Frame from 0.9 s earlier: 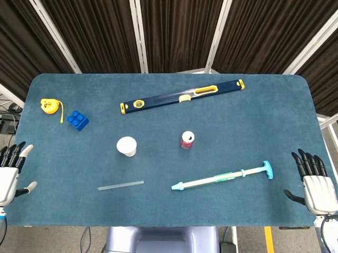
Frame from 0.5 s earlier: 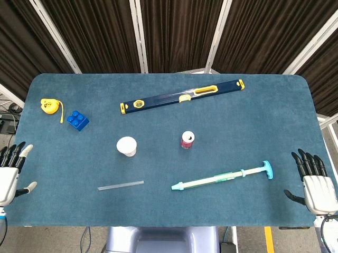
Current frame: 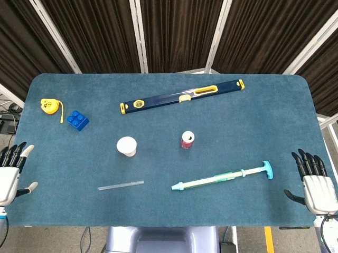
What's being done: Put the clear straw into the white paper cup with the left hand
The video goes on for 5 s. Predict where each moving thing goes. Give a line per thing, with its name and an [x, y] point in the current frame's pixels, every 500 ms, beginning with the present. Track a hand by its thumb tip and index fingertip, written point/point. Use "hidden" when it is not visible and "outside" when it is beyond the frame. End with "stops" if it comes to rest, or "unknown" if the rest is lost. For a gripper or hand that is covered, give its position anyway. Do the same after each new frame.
clear straw: [121, 186] [121, 186] [121, 186] [121, 186] [121, 186] [121, 186] [121, 186] [120, 186] [120, 186] [121, 180] [121, 161]
left robot hand: [37, 183]/[33, 146] [66, 181]/[65, 161] [95, 182]/[96, 174] [112, 189]/[114, 180] [114, 192]/[117, 181] [116, 192]/[119, 182] [116, 191]/[119, 184] [116, 189]/[117, 185] [115, 187]/[117, 183] [116, 180]/[118, 175] [119, 163]/[121, 159]

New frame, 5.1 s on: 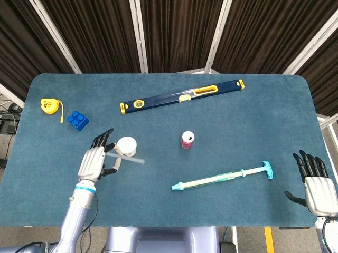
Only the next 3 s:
clear straw: [120, 157] [123, 139] [126, 137] [129, 138] [135, 141] stops
left robot hand: [119, 159]/[122, 154] [122, 142]/[125, 136] [124, 140]/[127, 134] [126, 143]/[130, 138] [128, 147]/[128, 131] [104, 150]/[106, 129] [69, 167]/[72, 141]

